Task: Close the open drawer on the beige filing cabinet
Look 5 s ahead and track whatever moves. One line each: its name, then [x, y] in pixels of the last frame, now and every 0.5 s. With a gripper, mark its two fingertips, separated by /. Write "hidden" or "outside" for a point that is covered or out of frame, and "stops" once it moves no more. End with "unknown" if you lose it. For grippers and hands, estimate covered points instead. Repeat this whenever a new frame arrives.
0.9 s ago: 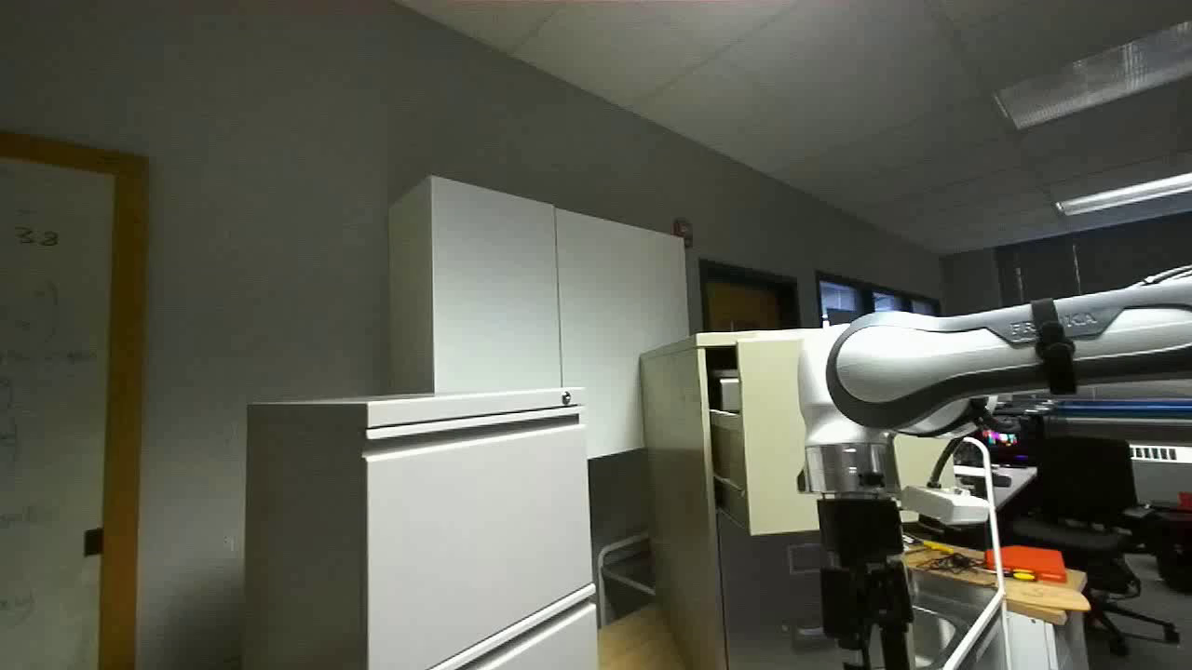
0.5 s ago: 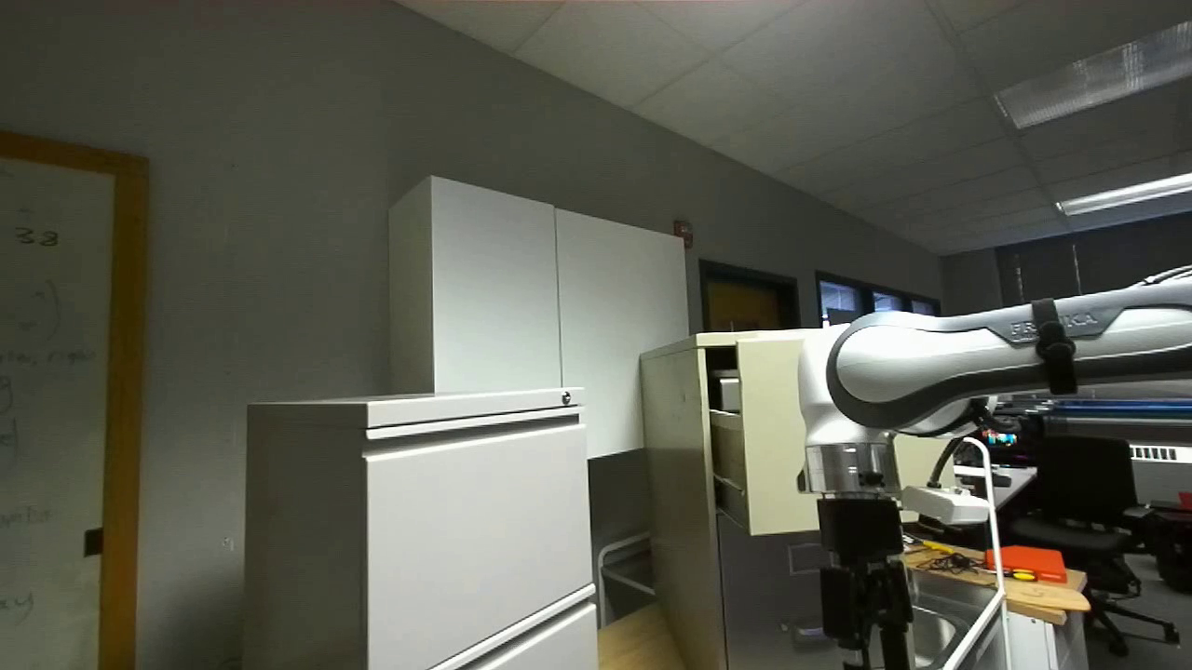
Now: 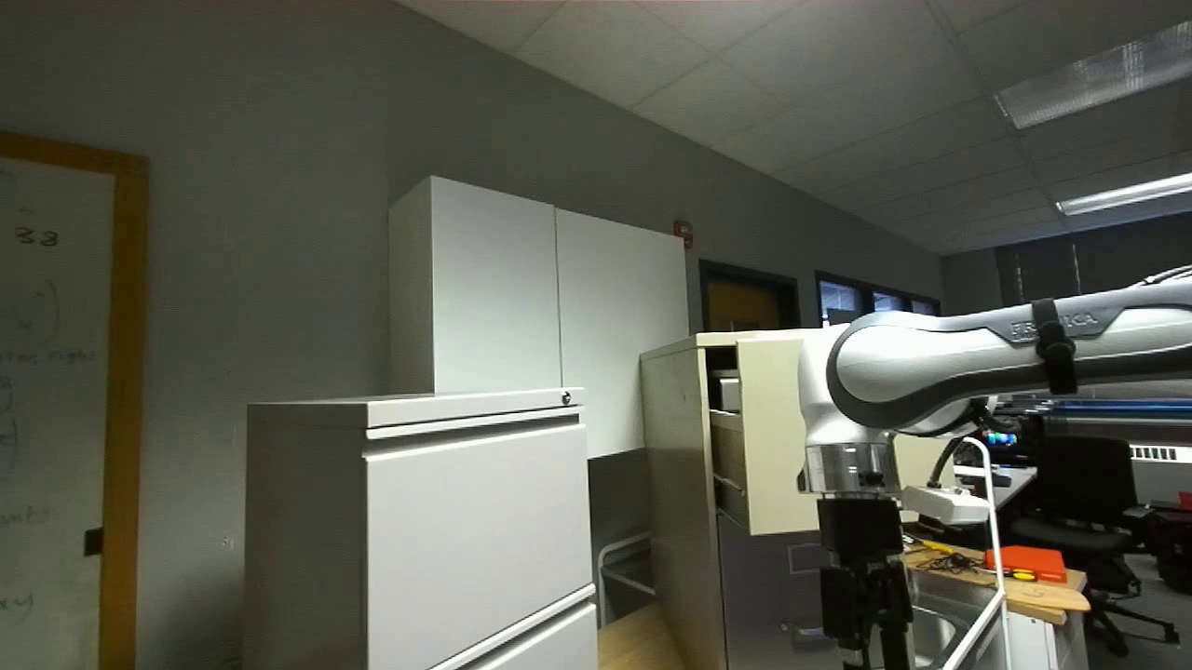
gripper: outside outside [905, 665]/outside [905, 588]/[868, 614] [906, 513]/[871, 527] [914, 471]/[906, 473] [930, 439]/[929, 439] [921, 420]/[920, 420] [903, 416]/[902, 416] [896, 416]/[896, 415] [879, 418]/[878, 418]

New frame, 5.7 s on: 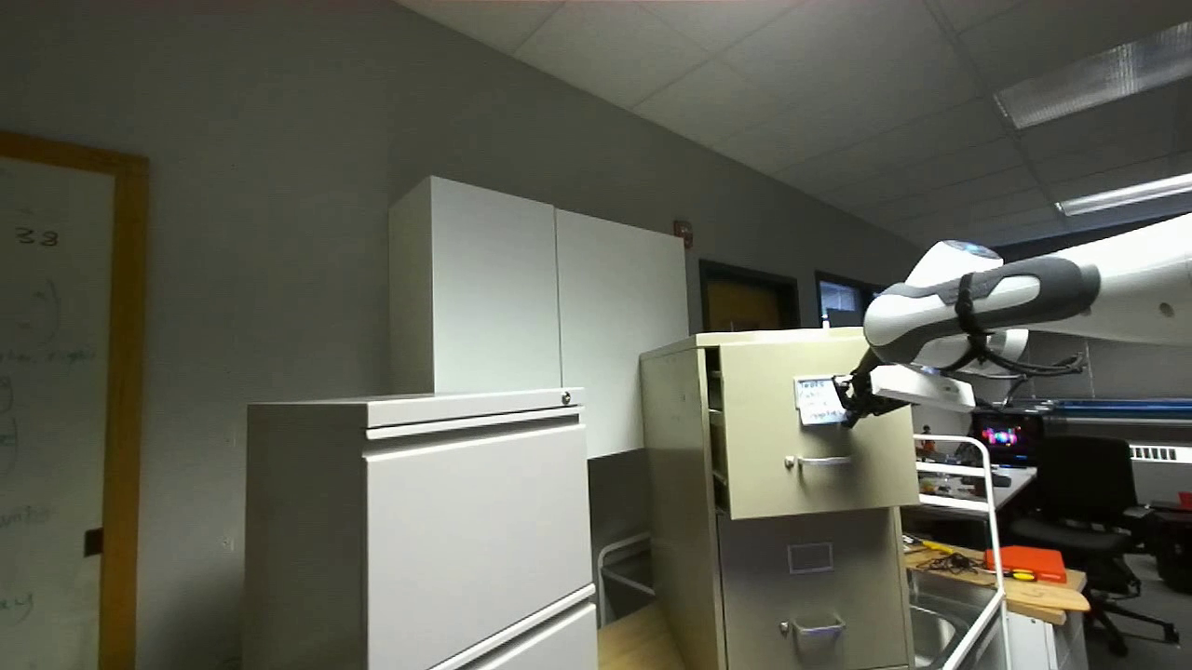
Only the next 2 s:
gripper: [847, 425]/[846, 425] [841, 424]/[840, 424] [832, 426]/[831, 426] [815, 433]/[815, 433] [803, 437]/[802, 437]

